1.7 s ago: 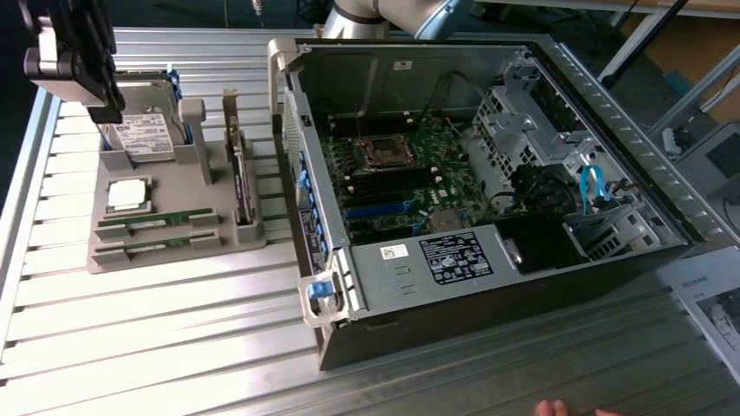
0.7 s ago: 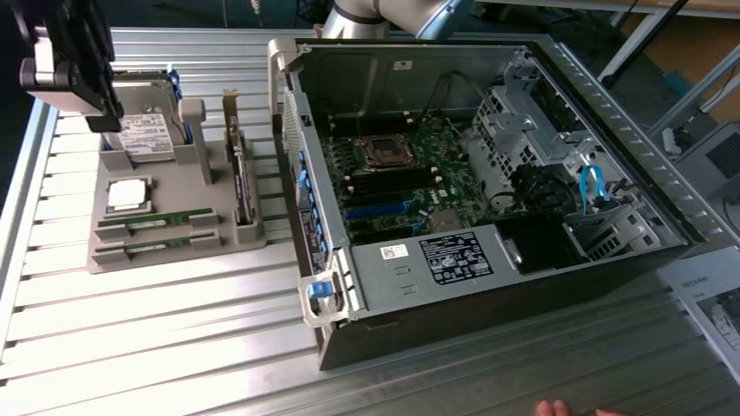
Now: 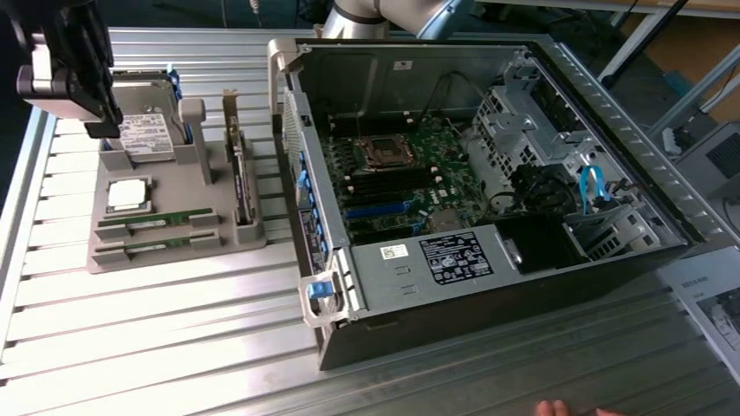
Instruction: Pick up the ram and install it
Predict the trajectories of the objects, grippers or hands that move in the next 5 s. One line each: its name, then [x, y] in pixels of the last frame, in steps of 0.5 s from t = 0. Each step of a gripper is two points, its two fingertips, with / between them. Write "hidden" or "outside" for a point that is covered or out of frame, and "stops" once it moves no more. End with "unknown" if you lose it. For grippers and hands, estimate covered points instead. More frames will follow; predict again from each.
black robot gripper: [84, 119]/[104, 135] [87, 123]/[106, 138] [92, 130]/[109, 145] [98, 140]/[114, 153] [103, 147]/[117, 159] [107, 155]/[121, 165] [110, 161]/[123, 171] [113, 168]/[126, 177] [116, 174]/[129, 182] [119, 180]/[132, 187] [122, 186]/[134, 192]

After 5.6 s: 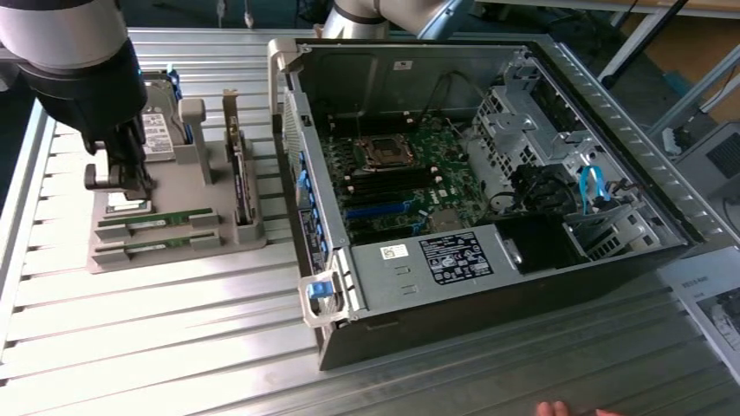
black robot gripper: [126, 193]/[138, 198] [128, 198]/[139, 201] [131, 202]/[141, 205] [133, 207]/[143, 209] [135, 211]/[145, 213] [136, 213]/[145, 214] [136, 216]/[146, 216] [135, 221]/[144, 220] [134, 225]/[142, 224] stops

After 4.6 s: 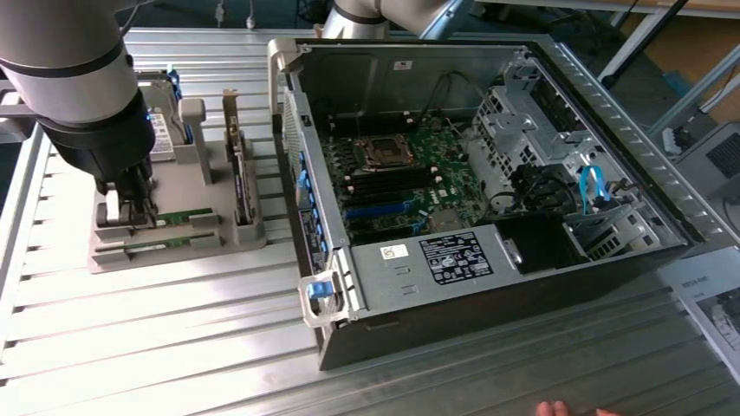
black robot gripper: [133, 228]/[142, 225] [134, 231]/[143, 228] [135, 235]/[143, 232] [135, 238]/[143, 235] [135, 239]/[143, 235] [136, 240]/[144, 236] [138, 243]/[146, 240] [140, 247]/[148, 242] [145, 247]/[152, 243] [151, 247]/[157, 242] [158, 247]/[164, 242]

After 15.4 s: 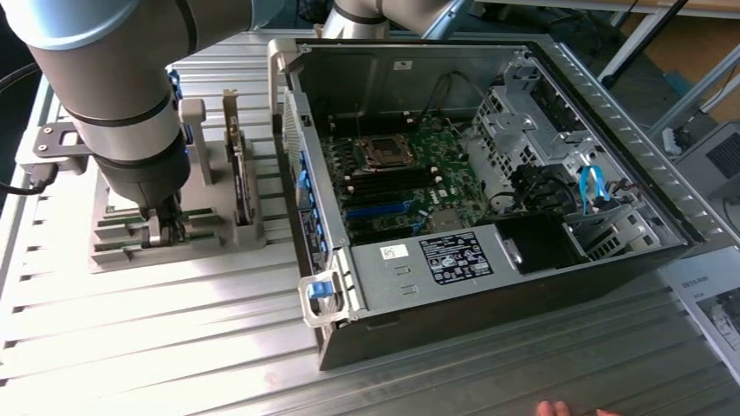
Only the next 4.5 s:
green RAM stick: [156, 243] [154, 241] [152, 238] [149, 232] [146, 226] [143, 221] [138, 212] [130, 200] [123, 186] [117, 177]
black robot gripper: [169, 243]/[170, 240] [168, 240]/[169, 238] [166, 237]/[167, 235] [164, 231]/[165, 228] [162, 225]/[163, 222] [160, 218]/[161, 216] [156, 209]/[157, 207] [151, 197]/[152, 195] [145, 184]/[146, 182] [140, 175]/[142, 172]

